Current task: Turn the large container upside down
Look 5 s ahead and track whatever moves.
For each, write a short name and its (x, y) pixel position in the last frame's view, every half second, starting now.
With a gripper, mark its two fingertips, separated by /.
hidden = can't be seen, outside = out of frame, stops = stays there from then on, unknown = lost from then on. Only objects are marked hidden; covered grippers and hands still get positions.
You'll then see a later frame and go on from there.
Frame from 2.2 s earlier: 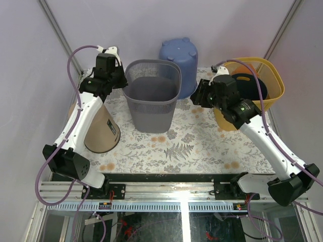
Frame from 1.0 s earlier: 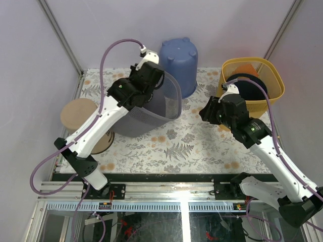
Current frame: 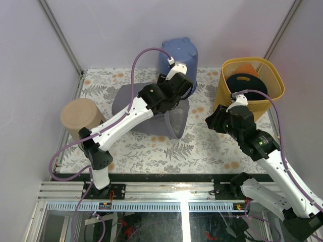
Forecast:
large grey slotted bin: (151, 109) (150, 110) (149, 111) (148, 111) (146, 110) (146, 110) (145, 112) (144, 112) (144, 112) (148, 112) (151, 112)
robot's left gripper: (159, 91)/(169, 94) (167, 97)/(179, 99) (125, 87)/(141, 84) (109, 96)/(123, 88) (110, 96)/(123, 87) (114, 95)/(125, 87) (113, 92)/(124, 84) (108, 90)/(122, 82) (109, 97)/(123, 89) (117, 101)/(130, 94) (118, 105)/(132, 98)
robot's right gripper: (207, 119)/(214, 120) (206, 119)/(213, 120) (193, 110)/(200, 111) (174, 99)/(181, 100) (166, 101)/(174, 102) (164, 101)/(173, 102) (163, 104)/(171, 105) (162, 105)/(170, 106) (163, 104)/(171, 104) (170, 99)/(179, 100) (172, 98)/(181, 99)

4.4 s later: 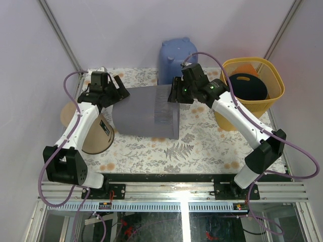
large grey slotted bin: (148, 112) (151, 111) (150, 112) (146, 111) (140, 108) (142, 107) (146, 107) (150, 107) (154, 109) (156, 110) (157, 111)
robot's left gripper: (116, 100)/(129, 93) (118, 105)/(131, 98) (117, 107)/(130, 100) (112, 99)/(126, 92) (112, 89)/(127, 83) (126, 79)/(142, 75) (140, 80)/(157, 77) (145, 82)/(162, 79) (151, 85)/(168, 83) (150, 89)/(167, 87) (154, 91)/(171, 89)
robot's right gripper: (169, 100)/(178, 100) (172, 98)/(181, 99) (169, 102)/(178, 102) (167, 104)/(176, 105) (166, 106)/(172, 108) (170, 114)/(174, 118) (172, 124)/(175, 128) (171, 130)/(174, 134) (172, 135)/(175, 138) (171, 138)/(175, 141) (172, 141)/(176, 144)

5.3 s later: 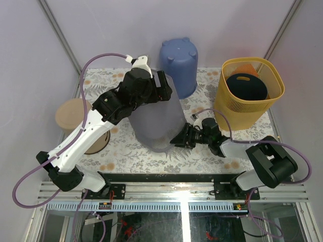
large grey slotted bin: (156, 111) (147, 106) (144, 108) (144, 109) (141, 108) (129, 99) (117, 89) (107, 81) stops
robot's left gripper: (153, 92)/(171, 90) (141, 89)/(160, 85) (137, 89)/(157, 85) (134, 84)/(153, 80) (114, 83)/(134, 76) (106, 88)/(125, 81) (104, 91)/(125, 84) (110, 92)/(131, 85) (123, 92)/(144, 88) (130, 92)/(149, 89) (131, 92)/(150, 89)
robot's right gripper: (170, 141)/(174, 144) (163, 132)/(167, 135) (161, 133)/(165, 136) (164, 134)/(170, 135) (156, 123)/(165, 119) (139, 116)/(149, 113) (122, 101)/(132, 98) (141, 91)/(153, 89) (193, 54)/(208, 55) (223, 68)/(238, 71) (230, 75)/(244, 78)

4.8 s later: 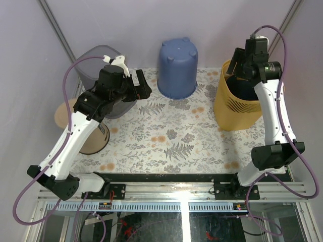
dark slate round bin: (241, 97) (241, 97) (242, 96) (246, 93) (248, 84) (254, 68) (239, 55) (194, 73) (167, 97) (156, 111) (151, 115)
robot's left gripper: (131, 92)/(150, 89) (130, 91)/(149, 88) (127, 90)/(146, 87) (127, 91)/(145, 87) (128, 92)/(147, 88) (129, 92)/(147, 87) (128, 93)/(146, 88) (126, 97)/(143, 91) (122, 103)/(139, 97) (122, 118)/(138, 111) (121, 127)/(137, 120)
robot's right gripper: (231, 71)/(245, 75) (225, 78)/(237, 81) (226, 80)/(231, 81) (232, 80)/(232, 80) (239, 67)/(239, 67) (257, 54)/(257, 54) (251, 45)/(251, 45) (208, 61)/(208, 61) (173, 85)/(173, 85) (163, 97)/(163, 97) (161, 106)/(164, 106)

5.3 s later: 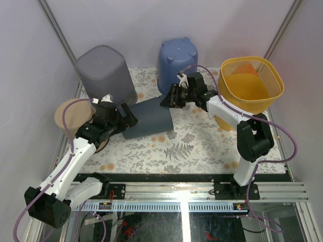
dark slate round bin: (148, 118) (147, 117) (148, 115) (148, 113) (150, 113) (152, 114) (155, 114) (156, 113) (156, 113) (155, 112) (153, 111)
robot's left gripper: (121, 127)/(137, 120) (117, 125)/(133, 117) (120, 122)/(135, 114) (122, 120)/(136, 112) (124, 118)/(138, 111) (124, 115)/(139, 108) (127, 115)/(141, 108) (129, 115)/(144, 109) stops
robot's right gripper: (161, 104)/(166, 106) (165, 107)/(172, 108) (163, 109)/(170, 109) (161, 111)/(168, 111) (162, 112)/(169, 111) (167, 111)/(175, 110) (172, 114)/(181, 112) (172, 115)/(181, 112) (172, 111)/(182, 108) (169, 111)/(178, 108) (168, 114)/(177, 111)

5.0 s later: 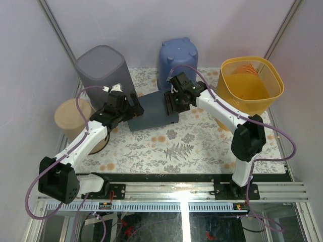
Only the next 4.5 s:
dark slate round bin: (153, 111) (150, 111) (149, 110) (153, 109) (156, 106) (154, 100) (151, 96) stops
robot's left gripper: (128, 116)/(144, 110) (126, 106)/(143, 100) (138, 96)/(157, 92) (145, 95)/(165, 92) (150, 99)/(170, 97) (145, 95)/(165, 92) (131, 96)/(151, 92) (133, 101)/(153, 99) (139, 102)/(158, 101) (138, 103)/(158, 102)
robot's right gripper: (168, 114)/(177, 112) (167, 116)/(176, 115) (166, 127)/(174, 128) (165, 127)/(172, 129) (161, 124)/(168, 126) (159, 120)/(165, 122) (155, 110)/(162, 112) (187, 71)/(198, 71) (213, 88)/(227, 88) (219, 85)/(233, 85)

